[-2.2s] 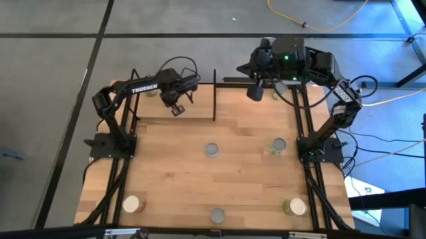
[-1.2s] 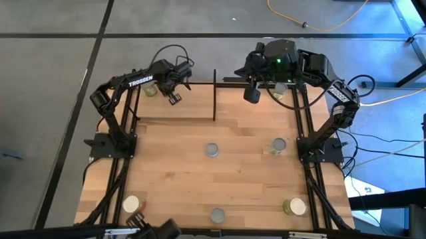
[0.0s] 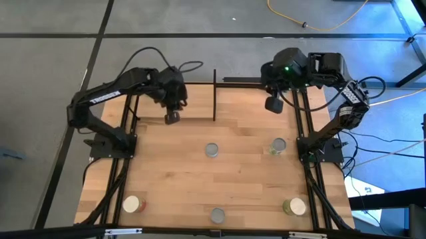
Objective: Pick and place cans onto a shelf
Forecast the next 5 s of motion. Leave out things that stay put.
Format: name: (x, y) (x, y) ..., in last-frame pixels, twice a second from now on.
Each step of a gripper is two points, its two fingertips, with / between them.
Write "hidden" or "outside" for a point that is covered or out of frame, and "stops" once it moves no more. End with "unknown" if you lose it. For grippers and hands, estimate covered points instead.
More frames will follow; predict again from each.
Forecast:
robot's left gripper: (182, 110)/(182, 110) (161, 142)/(161, 142) (151, 159)/(151, 160) (133, 175)/(132, 177) (132, 191)/(131, 194) (135, 194)/(134, 196) stops

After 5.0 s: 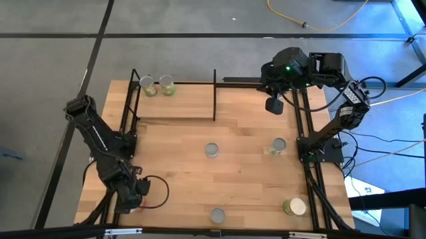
red labeled can: (135, 204) (142, 199) (152, 185) (159, 141) (153, 117) (147, 106) stops
robot's left gripper: (135, 194)/(135, 196) (138, 195)/(138, 195) (145, 179)/(145, 179) (152, 133)/(152, 133) (146, 111)/(146, 111) (142, 103)/(142, 103) (144, 103)/(144, 103) (141, 101)/(142, 101) (140, 99)/(141, 100) (147, 104)/(147, 104) (149, 112)/(149, 112)

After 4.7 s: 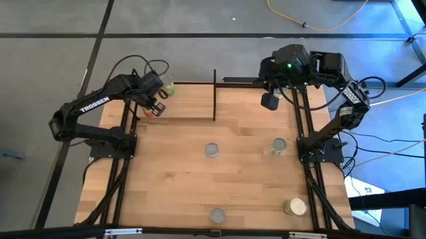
robot's left gripper: (153, 104)/(153, 104) (148, 113)/(148, 113) (147, 114)/(147, 114) (144, 110)/(144, 110) (163, 114)/(163, 114) (166, 124)/(166, 124) (166, 129)/(166, 129) stops
robot's right gripper: (253, 83)/(253, 83) (253, 83)/(253, 83) (253, 83)/(253, 83) (253, 83)/(253, 83) (263, 99)/(263, 99) (286, 146)/(286, 146) (303, 180)/(303, 178) (298, 191)/(298, 189) (298, 194)/(297, 192) (299, 198)/(299, 196) (295, 200)/(295, 198)

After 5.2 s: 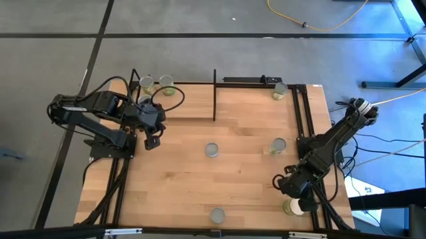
green labeled can: (294, 206) (294, 206) (294, 206) (294, 207) (292, 209) (287, 209) (265, 188) (253, 168) (248, 163) stops
robot's left gripper: (166, 129)/(166, 129) (166, 129)/(166, 129) (166, 129)/(166, 129) (166, 129)/(166, 129) (166, 129)/(166, 129) (166, 129)/(166, 129) (166, 129)/(166, 129) (166, 129)/(166, 129) (166, 129)/(166, 129) (166, 129)/(166, 129) (170, 136)/(170, 138)
robot's right gripper: (296, 199)/(295, 197) (295, 200)/(294, 198) (295, 200)/(294, 198) (295, 201)/(294, 199) (293, 201)/(293, 199) (286, 198)/(286, 198) (270, 185)/(270, 185) (256, 164)/(256, 164) (247, 153)/(247, 153) (246, 151)/(246, 150) (246, 151)/(246, 149)

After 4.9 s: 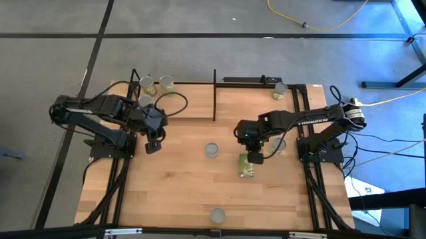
robot's left gripper: (165, 133)/(166, 136) (193, 150)/(193, 152) (211, 164)/(211, 167) (229, 174)/(229, 176) (240, 181)/(240, 184) (240, 180)/(240, 183) (241, 176)/(241, 178) (244, 176)/(244, 179) (243, 180)/(243, 182) (244, 173)/(244, 176) (243, 178)/(243, 180)
robot's right gripper: (246, 151)/(246, 149) (247, 148)/(247, 147) (249, 146)/(249, 144) (255, 144)/(255, 143) (259, 151)/(259, 150) (251, 149)/(251, 148) stops

